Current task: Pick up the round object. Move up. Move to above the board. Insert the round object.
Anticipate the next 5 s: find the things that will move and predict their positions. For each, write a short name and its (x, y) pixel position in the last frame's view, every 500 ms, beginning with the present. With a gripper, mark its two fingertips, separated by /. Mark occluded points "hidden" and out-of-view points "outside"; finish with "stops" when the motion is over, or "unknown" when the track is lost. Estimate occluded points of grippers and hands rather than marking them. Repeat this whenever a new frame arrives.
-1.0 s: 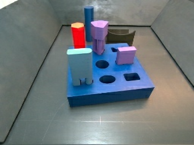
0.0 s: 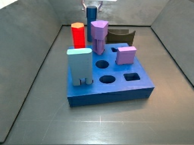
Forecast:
blue cylinder: (92, 24) (92, 24) (92, 24) (92, 24) (92, 24) (92, 24) (92, 24) (93, 24) (92, 24) (85, 19) (76, 8)
robot gripper: (86, 17)/(98, 17) (86, 17)/(98, 17) (86, 17)/(98, 17) (86, 18)/(98, 18) (86, 18)/(98, 18) (87, 18)/(98, 18) (87, 18)/(99, 18) (87, 18)/(99, 18) (86, 18)/(98, 18) (79, 11)/(91, 11) (71, 3)/(83, 3)

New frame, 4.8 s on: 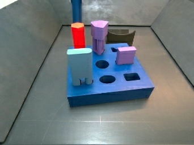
blue cylinder: (77, 12) (74, 2) (77, 0) (85, 0) (91, 0) (96, 6) (99, 19) (102, 32) (104, 43) (103, 50) (103, 56)
robot gripper: (71, 3)/(83, 3) outside outside outside outside outside outside outside (95, 35)/(114, 36) (95, 43)/(113, 44) (95, 49)/(112, 50)

